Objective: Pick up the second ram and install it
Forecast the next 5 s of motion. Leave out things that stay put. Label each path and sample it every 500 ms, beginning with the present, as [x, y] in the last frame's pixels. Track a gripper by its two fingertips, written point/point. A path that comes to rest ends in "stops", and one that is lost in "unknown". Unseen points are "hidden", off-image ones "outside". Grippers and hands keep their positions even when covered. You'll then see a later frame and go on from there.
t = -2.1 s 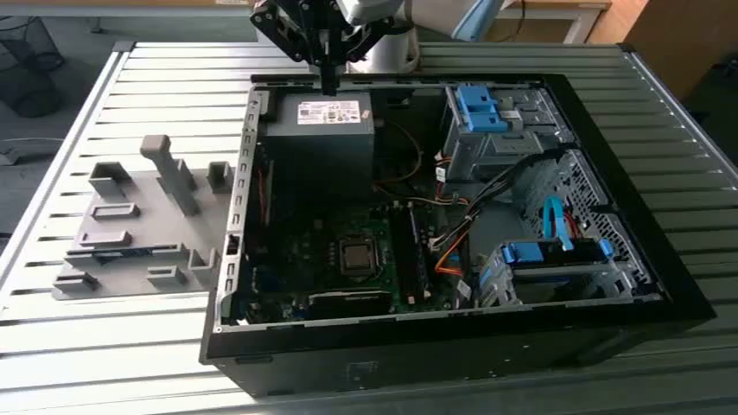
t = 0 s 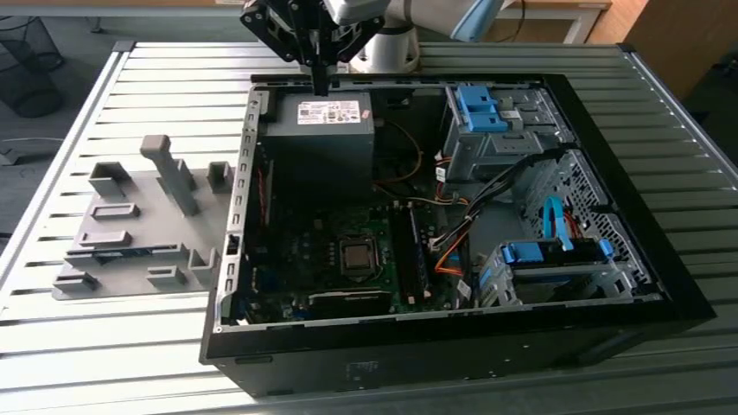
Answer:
gripper: [323, 97]/[323, 97] [323, 97]/[322, 97] [321, 97]/[321, 97] [320, 97]/[319, 97] [318, 97]/[318, 97] [317, 97]/[316, 97] [315, 97]/[315, 97] [313, 97]/[313, 97] stops

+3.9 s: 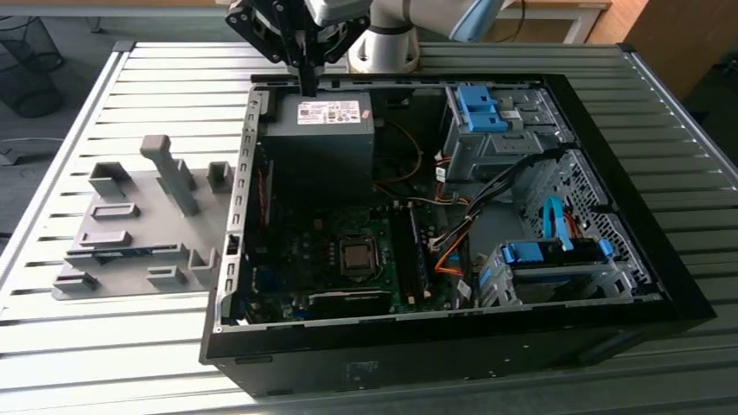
gripper: [312, 97]/[311, 97] [310, 98]/[309, 98] [308, 98]/[307, 98] [305, 98]/[305, 98] [303, 98]/[302, 98] [301, 98]/[300, 98] [299, 98]/[298, 98] [297, 98]/[296, 98] [294, 98]/[294, 98] stops

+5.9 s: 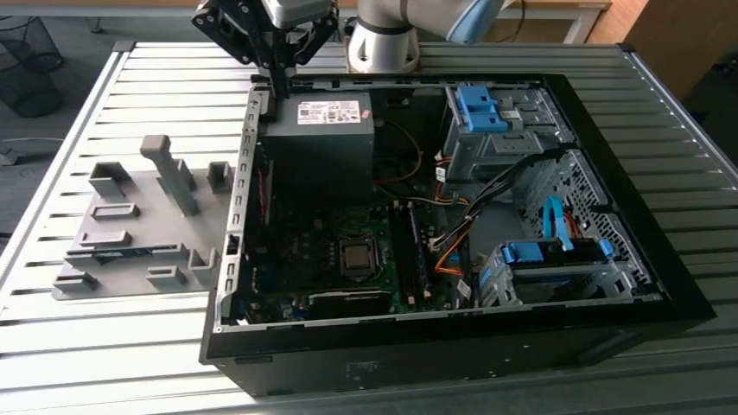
gripper: [285, 99]/[285, 99] [285, 99]/[284, 99] [282, 99]/[281, 99] [278, 99]/[277, 99] [274, 99]/[273, 99] [270, 99]/[270, 99] [267, 99]/[266, 99] [265, 99]/[264, 99] [262, 99]/[262, 99] [258, 99]/[258, 99] [254, 99]/[253, 99]

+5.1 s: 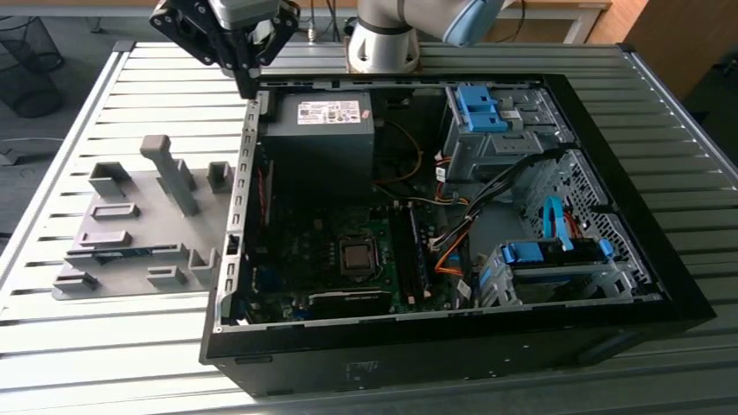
gripper: [253, 100]/[252, 100] [249, 100]/[248, 100] [245, 100]/[245, 100] [242, 100]/[242, 100] [240, 100]/[239, 100] [237, 100]/[237, 100] [235, 100]/[234, 100] [232, 100]/[231, 100] [229, 101]/[228, 101] [225, 101]/[224, 101] [221, 101]/[220, 101]

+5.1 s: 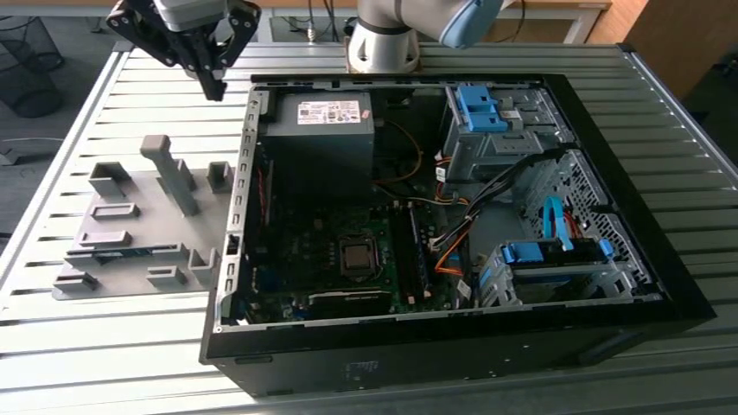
gripper: [220, 101]/[219, 101] [215, 101]/[215, 101] [211, 101]/[210, 101] [207, 101]/[206, 101] [202, 101]/[202, 101] [198, 102]/[198, 102] [194, 102]/[193, 102] [190, 102]/[189, 102] [185, 102]/[184, 102] [180, 102]/[179, 102] [174, 102]/[174, 102]

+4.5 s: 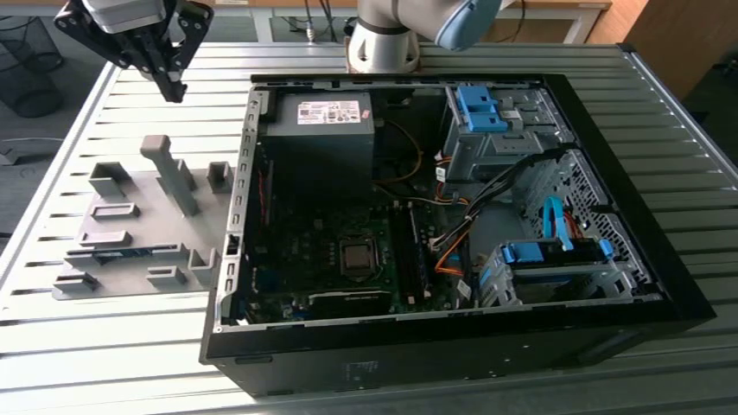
gripper: [180, 102]/[179, 102] [174, 102]/[174, 102] [168, 103]/[167, 103] [160, 103]/[160, 103] [151, 110]/[150, 110] [138, 120]/[138, 120] [121, 125]/[120, 125] [103, 129]/[103, 129] [89, 134]/[89, 134] [77, 135]/[76, 135] [75, 136]/[75, 136]

